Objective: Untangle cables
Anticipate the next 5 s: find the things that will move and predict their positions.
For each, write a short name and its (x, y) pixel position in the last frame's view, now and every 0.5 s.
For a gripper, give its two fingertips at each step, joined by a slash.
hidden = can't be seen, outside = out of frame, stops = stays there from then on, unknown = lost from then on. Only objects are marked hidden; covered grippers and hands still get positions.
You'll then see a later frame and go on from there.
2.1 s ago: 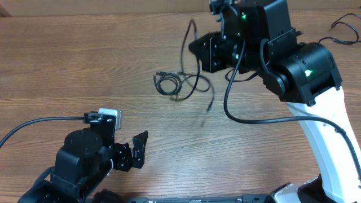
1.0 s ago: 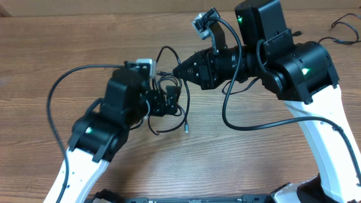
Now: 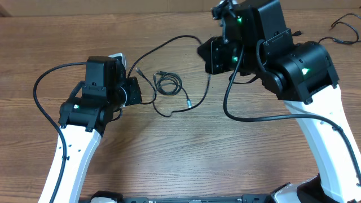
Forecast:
long black cable with silver plug: (172, 83) (178, 80) (173, 74) (129, 52) (123, 72) (130, 68) (137, 55) (140, 60) (146, 54) (149, 64) (184, 65)
robot's left gripper: (135, 87)/(135, 87) (134, 85)/(136, 85) (134, 75)/(135, 75) (126, 50)/(126, 50) (133, 31)/(133, 31) (131, 22)/(131, 22) (129, 19)/(130, 19) (129, 14)/(129, 14) (132, 13)/(132, 12) (122, 30)/(122, 30) (124, 44)/(124, 44)
robot's right gripper: (203, 51)/(203, 51) (233, 37)/(233, 37) (245, 30)/(245, 30) (230, 25)/(265, 29) (194, 51)/(226, 51) (175, 67)/(200, 59) (162, 86)/(178, 66) (159, 87)/(170, 70) (163, 79)/(165, 76) (195, 59)/(195, 59) (224, 39)/(224, 39)

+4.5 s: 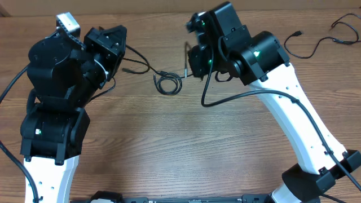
long black cable with silver plug: (149, 64) (184, 65) (222, 68) (256, 77) (264, 78) (284, 76) (324, 76) (332, 78) (331, 80) (331, 82) (331, 83)
robot's left gripper: (122, 30)/(122, 30) (124, 44)/(124, 44) (157, 53)/(168, 47) (168, 74)/(191, 71) (141, 84)/(169, 80) (138, 84)/(166, 80) stops
robot's right gripper: (195, 59)/(195, 59) (224, 39)/(224, 39) (298, 25)/(298, 25) (342, 34)/(342, 34) (325, 31)/(325, 31) outside outside outside outside outside (358, 38)/outside

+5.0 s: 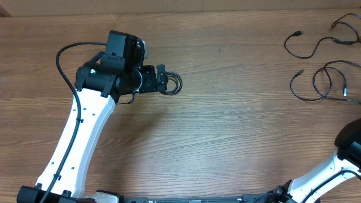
robot's left gripper: (138, 84)/(166, 80) (138, 84)/(166, 80) (138, 84)/(166, 80) (139, 84)/(167, 80) (119, 91)/(146, 79) (118, 101)/(143, 89) stops
robot's right gripper: (358, 38)/outside (299, 33)/(314, 54) (224, 43)/(248, 53) (189, 64)/(213, 69) (180, 78)/(194, 81) (172, 79)/(183, 82) (171, 84)/(179, 86) (171, 85)/(176, 86) (172, 85)/(175, 86) stops

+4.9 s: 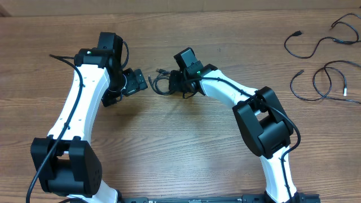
short black USB cable: (164, 82) (169, 81) (175, 80) (180, 82) (182, 83) (185, 83) (202, 84) (199, 84) (194, 86) (187, 88) (182, 93)
robot's left gripper: (118, 101)/(143, 89) (118, 101)/(143, 89) (118, 101)/(143, 89) (118, 101)/(143, 89) (118, 101)/(143, 89) (138, 106)/(159, 96) (169, 104)/(194, 107) (162, 100)/(187, 101) (166, 95)/(186, 90) (161, 96)/(182, 91) (145, 105)/(168, 100)
robot's right gripper: (173, 85)/(173, 85) (176, 86)/(176, 86) (176, 74)/(176, 74) (181, 77)/(181, 77) (181, 78)/(181, 78) (183, 77)/(183, 77) (193, 75)/(193, 75) (194, 77)/(194, 77) (190, 79)/(190, 79) (187, 80)/(187, 80) (194, 82)/(194, 82)

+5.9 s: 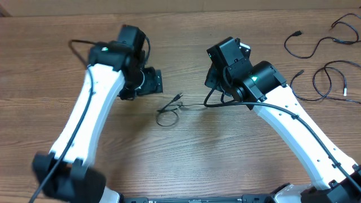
short black USB cable: (176, 111) (181, 114) (186, 117) (187, 118) (184, 115) (179, 108) (176, 98) (175, 95) (178, 95) (180, 92) (183, 85)
robot's left gripper: (138, 95)/(161, 90) (133, 92)/(159, 87) (144, 115)/(167, 109) (156, 120)/(174, 115) (167, 120)/(167, 120) (170, 89)/(170, 89) (167, 82)/(167, 82) (166, 82)/(166, 82) (167, 82)/(167, 82) (171, 81)/(171, 81) (168, 70)/(168, 70)
robot's right gripper: (218, 79)/(219, 79) (209, 76)/(224, 82) (204, 77)/(224, 84) (204, 77)/(224, 84) (203, 77)/(223, 84) (200, 80)/(220, 86) (198, 81)/(220, 87) (198, 81)/(220, 87) (198, 80)/(219, 86) (198, 80)/(219, 86) (192, 80)/(214, 85)

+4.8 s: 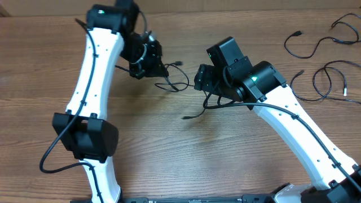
short black USB cable: (182, 87) (186, 83) (180, 84) (178, 84) (177, 85) (179, 84) (181, 83) (164, 89) (163, 91) (169, 92) (171, 92)
robot's left gripper: (167, 74)/(167, 74) (172, 68)/(172, 68) (177, 65)/(177, 65) (180, 62)/(180, 62) (180, 63)/(181, 62) (173, 63)/(173, 63) (171, 64)/(171, 64) (167, 67)/(167, 67) (169, 70)/(169, 70) (175, 65)/(176, 65) (178, 63)/(178, 62)
robot's right gripper: (198, 80)/(219, 86) (187, 83)/(208, 87) (185, 85)/(206, 86) (183, 84)/(204, 86) (196, 91)/(205, 92) (231, 87)/(232, 87) (238, 79)/(240, 80) (227, 77)/(245, 82) (213, 80)/(233, 85) (191, 82)/(210, 83) (171, 88)/(186, 87)

